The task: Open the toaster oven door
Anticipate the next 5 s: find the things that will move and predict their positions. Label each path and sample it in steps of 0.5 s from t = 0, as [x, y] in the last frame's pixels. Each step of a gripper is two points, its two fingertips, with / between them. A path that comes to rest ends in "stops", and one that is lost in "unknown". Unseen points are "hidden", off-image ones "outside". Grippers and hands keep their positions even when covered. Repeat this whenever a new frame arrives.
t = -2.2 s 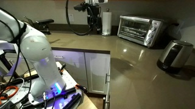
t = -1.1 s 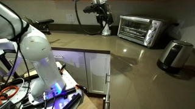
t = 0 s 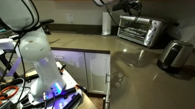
gripper: [139, 14]/[132, 15] [144, 13]/[139, 14] [147, 12]/[141, 13] [147, 12]/[138, 14] [147, 12]/[138, 14] [146, 13]/[142, 14] [141, 18]/[141, 18] [141, 18]/[140, 18] [138, 21]/[138, 21] [140, 18]/[140, 18] [144, 14]/[143, 14]

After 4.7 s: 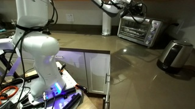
toaster oven glass door: [133, 28] [133, 28] [133, 29] [133, 29] [133, 29] [132, 29] [132, 30] [131, 30] [130, 31] stops
gripper: [143, 15]/[142, 15] [144, 16]/[143, 16] [143, 18]/[143, 18] [138, 19]/[138, 19] [137, 21]/[136, 21] [136, 22]/[135, 22] [135, 23]/[135, 23] [133, 25]/[133, 25] [131, 27]/[131, 27] [128, 29]/[128, 29] [128, 28]/[128, 29]

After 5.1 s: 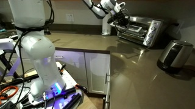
toaster oven glass door: [129, 32] [128, 32] [128, 33] [128, 33] [127, 34] [127, 34] [127, 34] [127, 35] [126, 36] [126, 37] [126, 38]
gripper: [128, 28]/[128, 28] [128, 28]/[128, 28] [127, 30]/[127, 30] [126, 31]/[126, 31] [126, 31]/[126, 31] [125, 32]/[125, 32] [124, 34]/[124, 34] [124, 34]/[124, 34] [123, 35]/[123, 35] [122, 37]/[122, 37] [120, 38]/[120, 38]

